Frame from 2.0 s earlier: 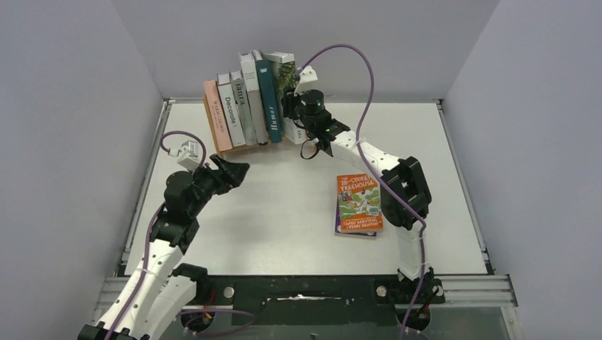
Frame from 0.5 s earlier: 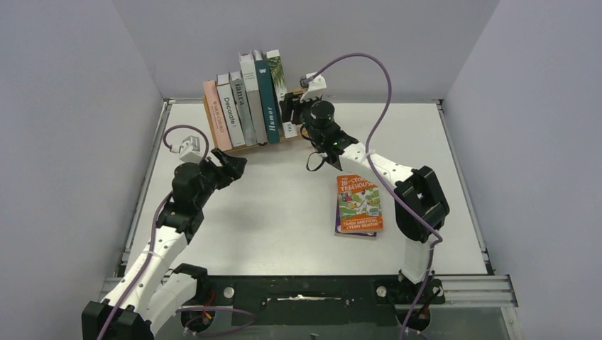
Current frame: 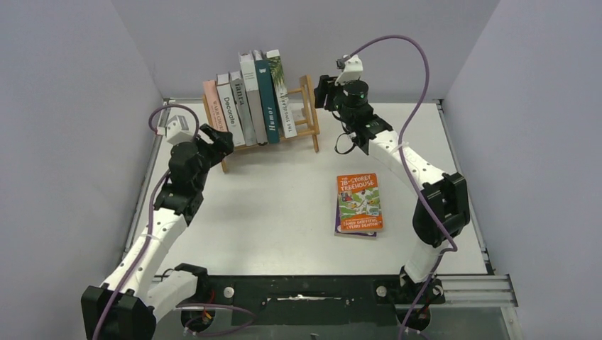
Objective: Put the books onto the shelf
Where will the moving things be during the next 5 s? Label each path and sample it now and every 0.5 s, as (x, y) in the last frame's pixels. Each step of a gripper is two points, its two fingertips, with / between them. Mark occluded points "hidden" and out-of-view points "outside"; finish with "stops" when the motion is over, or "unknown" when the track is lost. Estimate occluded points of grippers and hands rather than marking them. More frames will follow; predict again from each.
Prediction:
white palm-leaf book: (281, 94) (281, 94) (281, 94) (281, 94) (283, 94) (303, 98) (322, 102) (333, 104) stops
wooden book rack: (262, 127) (262, 127) (262, 127) (262, 127) (264, 127) (281, 128) (299, 129) (309, 130) stops
pink book: (217, 116) (217, 116) (217, 116) (217, 116) (219, 116) (237, 117) (255, 118) (265, 118) stops
white Decorate book: (230, 111) (230, 111) (230, 111) (230, 111) (232, 111) (250, 112) (268, 113) (278, 114) stops
grey book: (244, 109) (244, 109) (244, 109) (244, 109) (246, 109) (264, 111) (282, 113) (292, 113) stops
thick white book: (254, 99) (254, 99) (254, 99) (254, 99) (256, 99) (275, 101) (294, 103) (305, 104) stops
teal Humor book: (267, 99) (267, 99) (267, 99) (267, 99) (270, 99) (289, 102) (308, 105) (319, 106) stops
robot's left gripper: (213, 143)/(229, 133) (210, 125)/(227, 115) (212, 125)/(230, 116) (214, 130)/(232, 121) (216, 133)/(233, 124) (221, 135)/(238, 127) (236, 139)/(253, 132) (247, 143)/(265, 138) (288, 174)/(306, 174) (309, 201)/(325, 202) (327, 199)/(341, 199)
robot's right gripper: (315, 90)/(331, 88) (315, 106)/(331, 102) (308, 106)/(324, 102) (299, 110)/(311, 107) (310, 107)/(312, 107) (321, 114)/(323, 113) (343, 120)/(346, 120) (356, 121)/(371, 121) (365, 114)/(384, 115) (353, 179)/(371, 180) (357, 195)/(379, 199)

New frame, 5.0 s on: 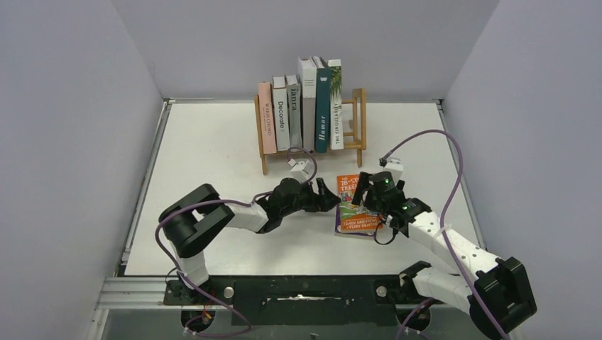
orange Treehouse book: (359, 202) (358, 202) (352, 201) (343, 200) (339, 201) (333, 203) (330, 201) (327, 200) (326, 201) (345, 190) (354, 166)
purple paperback book: (356, 209) (356, 209) (352, 208) (343, 208) (340, 208) (334, 208) (328, 210) (325, 210) stops
robot's left gripper: (326, 199)/(341, 200) (330, 198)/(344, 198) (329, 196)/(342, 196) (321, 197)/(335, 195) (318, 196)/(331, 195) (312, 195)/(325, 194) (312, 192)/(324, 192) (318, 189)/(328, 191) (321, 189)/(323, 190) (341, 181)/(344, 182) (355, 137)/(360, 139)
robot's right gripper: (356, 195)/(378, 199) (361, 198)/(380, 203) (355, 194)/(369, 197) (347, 192)/(360, 195) (342, 196)/(355, 198) (337, 199)/(349, 199) (333, 200)/(345, 200) (329, 201)/(341, 200) (328, 202)/(341, 200) (356, 182)/(377, 183) (382, 180)/(405, 186)

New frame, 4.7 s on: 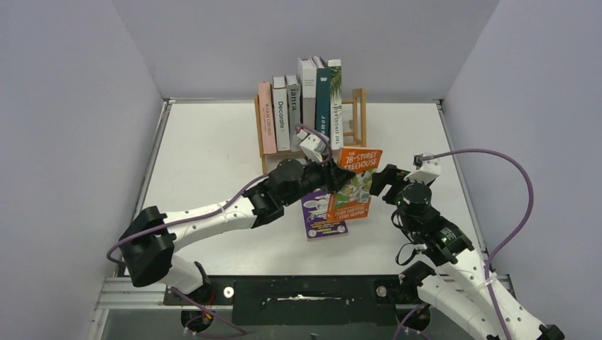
orange Treehouse book: (354, 183) (354, 152) (355, 121) (357, 112) (351, 110) (346, 112) (345, 114) (344, 115) (342, 117) (347, 118) (347, 118)
robot's left gripper: (351, 168)/(355, 170) (356, 122)/(361, 124) (353, 112)/(359, 113) (357, 104)/(362, 104) (346, 101)/(351, 101) (338, 99)/(343, 99) (339, 103)/(344, 103) (339, 103)/(343, 103) (336, 106)/(345, 106) (342, 101)/(355, 101) (293, 133)/(308, 131)
robot's right gripper: (373, 175)/(396, 180) (385, 181)/(407, 188) (385, 186)/(407, 193) (385, 186)/(407, 193) (385, 187)/(407, 194) (384, 188)/(407, 194) (384, 188)/(406, 195) (383, 189)/(405, 196) (383, 189)/(405, 196) (379, 189)/(401, 195) (359, 191)/(380, 193)

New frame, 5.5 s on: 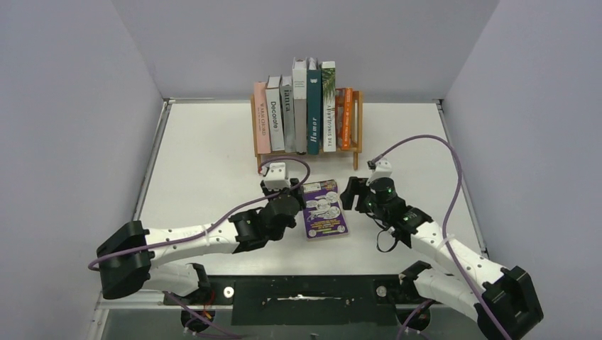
purple paperback book: (324, 210) (324, 210) (324, 210) (323, 210) (322, 209) (323, 207) (326, 207) (330, 209) stops
robot's left gripper: (289, 187)/(302, 186) (289, 202)/(301, 200) (295, 207)/(307, 204) (298, 209)/(310, 205) (303, 206)/(314, 203) (302, 206)/(316, 202) (303, 207)/(315, 203) (312, 208)/(321, 206) (320, 207)/(328, 205) stops
robot's right gripper: (341, 197)/(360, 196) (331, 203)/(349, 202) (328, 203)/(343, 202) (327, 203)/(340, 202) (335, 201)/(337, 201) (334, 195)/(335, 195) (338, 195)/(338, 194) (342, 197)/(342, 197) (342, 197)/(342, 197) (344, 197)/(344, 196) (348, 195)/(348, 195)

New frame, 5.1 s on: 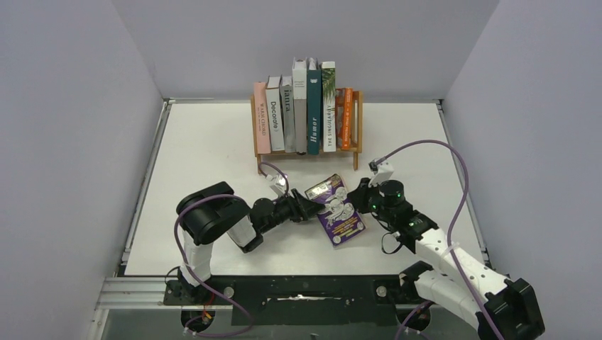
purple paperback book: (335, 209) (338, 209) (340, 209) (349, 202) (355, 190) (364, 149) (361, 112) (356, 83) (348, 69) (339, 56) (340, 51)
robot's left gripper: (319, 206)/(325, 206) (321, 204)/(324, 204) (323, 201)/(325, 201) (331, 195)/(333, 196) (343, 182)/(345, 183) (352, 141)/(356, 143) (355, 109)/(361, 111) (354, 88)/(359, 89) (355, 76)/(361, 77) (336, 58)/(342, 58) (341, 50)/(347, 50)
robot's right gripper: (347, 196)/(348, 195) (348, 194)/(349, 194) (350, 194)/(350, 194) (348, 190)/(364, 189) (383, 177)/(404, 181) (398, 180)/(420, 189) (393, 182)/(416, 189) (389, 184)/(412, 191) stops

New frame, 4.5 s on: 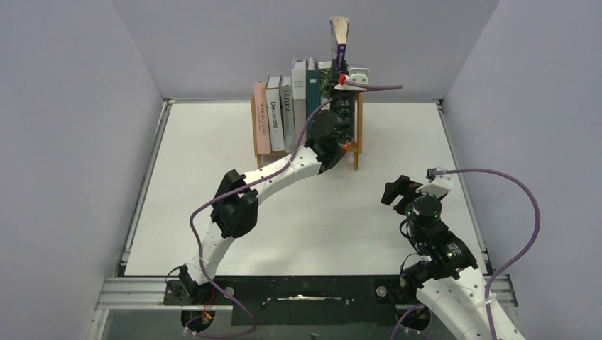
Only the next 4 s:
purple paperback book: (339, 55) (340, 51) (340, 65) (339, 79) (339, 93) (339, 101) (338, 109) (336, 117) (339, 118)
robot's left gripper: (336, 57)/(342, 57) (341, 50)/(347, 50) (341, 58)/(346, 58) (339, 74)/(344, 74) (340, 88)/(344, 89) (339, 86)/(343, 86) (337, 97)/(341, 98) (334, 100)/(342, 100) (341, 83)/(361, 83)

